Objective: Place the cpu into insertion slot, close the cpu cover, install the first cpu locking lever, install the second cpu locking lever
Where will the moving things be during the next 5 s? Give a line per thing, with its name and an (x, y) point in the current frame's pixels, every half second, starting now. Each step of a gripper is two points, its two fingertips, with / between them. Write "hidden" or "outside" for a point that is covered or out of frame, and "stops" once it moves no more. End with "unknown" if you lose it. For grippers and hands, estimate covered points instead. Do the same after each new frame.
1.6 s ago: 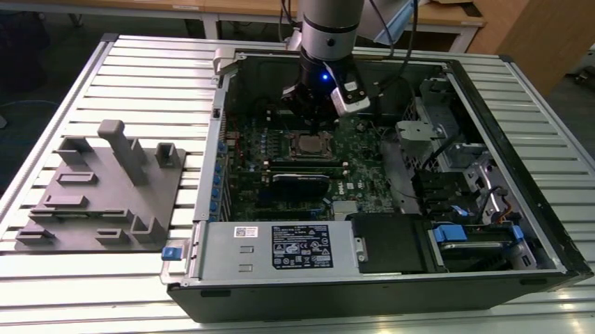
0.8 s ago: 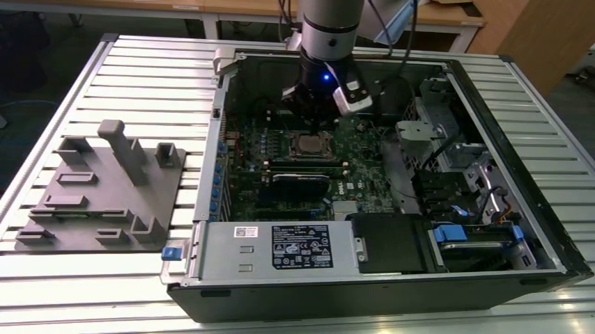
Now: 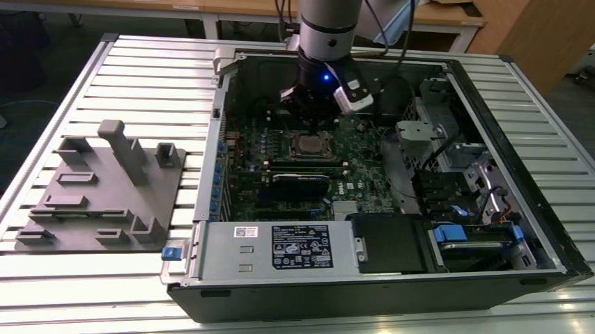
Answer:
gripper: (312, 139)/(311, 139) (308, 140)/(307, 140) (302, 140)/(302, 140) (299, 140)/(299, 140) stops

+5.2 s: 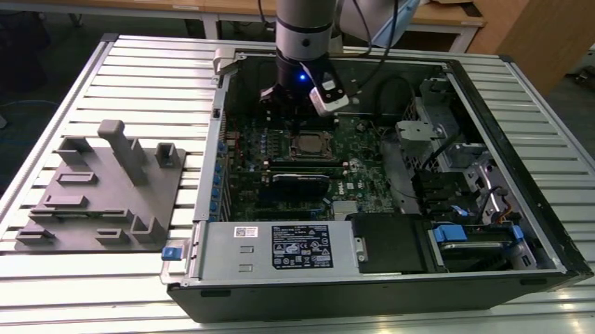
gripper: (295, 140)/(295, 140) (294, 140)/(294, 140) (294, 140)/(294, 140) (294, 140)/(293, 140) (290, 140)/(289, 140) (286, 140)/(286, 140) (286, 140)/(285, 140) (284, 140)/(284, 140) (281, 140)/(281, 140) stops

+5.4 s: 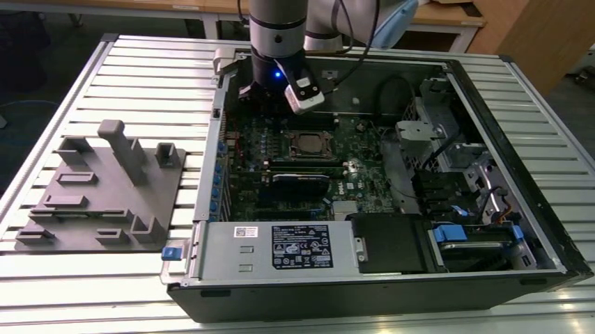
gripper: (277, 139)/(277, 139) (277, 139)/(277, 139) (277, 139)/(276, 139) (274, 139)/(274, 139) (273, 138)/(273, 138) (273, 135)/(273, 135) (273, 133)/(273, 133) (273, 130)/(273, 130) (273, 128)/(273, 128) stops

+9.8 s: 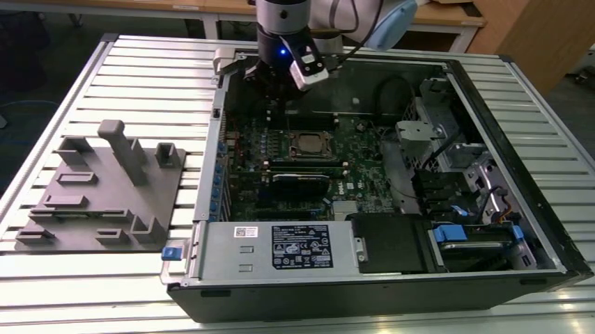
metal cpu locking lever: (287, 118) (288, 118) (289, 117) (290, 117) (290, 117) (290, 117) (301, 121) (306, 122) stops

